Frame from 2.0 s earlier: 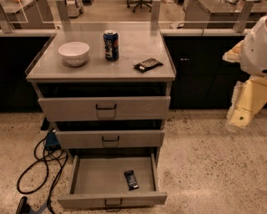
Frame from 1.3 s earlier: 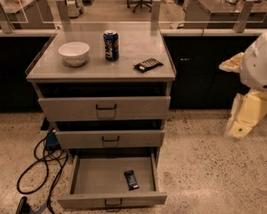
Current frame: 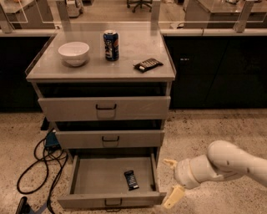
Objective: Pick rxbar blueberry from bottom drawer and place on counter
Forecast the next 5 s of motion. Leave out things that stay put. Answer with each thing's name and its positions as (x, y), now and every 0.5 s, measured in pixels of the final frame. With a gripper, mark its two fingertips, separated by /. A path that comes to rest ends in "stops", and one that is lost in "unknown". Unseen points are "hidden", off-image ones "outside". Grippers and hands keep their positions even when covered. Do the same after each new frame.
robot gripper: (165, 206)/(163, 161) (161, 212)/(161, 167) (164, 205)/(166, 165) (170, 191)/(174, 158) (175, 174)/(181, 145) (172, 170)/(180, 140) (162, 174)/(175, 143) (146, 170)/(164, 143) (134, 169)/(153, 144) (130, 171)/(149, 145) (129, 173)/(148, 148)

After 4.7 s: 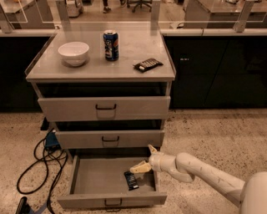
robot gripper: (130, 171)/(149, 145) (128, 174)/(148, 149) (126, 181)/(146, 158) (125, 186)/(145, 165) (126, 184)/(146, 164) (123, 187)/(141, 165) (121, 190)/(137, 168) (120, 192)/(135, 171) (119, 192)/(135, 171) (123, 183)/(131, 172) (123, 180)/(131, 169)

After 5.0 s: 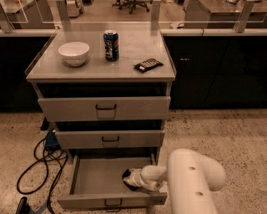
blue rxbar blueberry bar: (131, 179) (118, 176) (105, 173) (93, 182) (100, 178) (112, 167) (124, 156) (135, 144) (142, 129) (146, 118) (144, 117)
robot gripper: (123, 180)/(131, 169) (111, 178)/(118, 167) (99, 177)/(106, 165) (86, 185)/(95, 171) (92, 180)/(101, 167) (104, 168)/(114, 156) (116, 156)/(128, 145) (126, 143)/(139, 132) (133, 129)/(145, 118) (136, 119)/(148, 107) (134, 117)/(146, 105)

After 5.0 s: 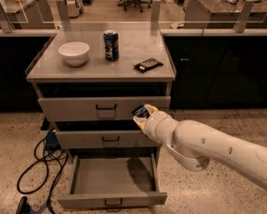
blue rxbar blueberry bar: (144, 117) (134, 87) (124, 57) (115, 28) (112, 18) (116, 15) (129, 19) (146, 31) (154, 40) (154, 44) (156, 48)
robot gripper: (134, 117)/(146, 105) (123, 86)/(135, 74) (112, 54)/(124, 42) (102, 23)/(115, 12) (99, 12)/(110, 3) (101, 7)/(112, 1) (115, 10)/(124, 6) (134, 24)/(141, 18) (143, 34)/(149, 28) (145, 39)/(151, 33) (149, 42)/(154, 37)

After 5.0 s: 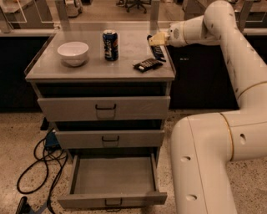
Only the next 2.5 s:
blue rxbar blueberry bar: (156, 48) (152, 55) (151, 57) stops
robot gripper: (149, 42)/(154, 37) (143, 51)/(148, 45) (142, 53)/(146, 48) (141, 54)/(145, 48) (138, 52)/(145, 45) (135, 50)/(146, 41)

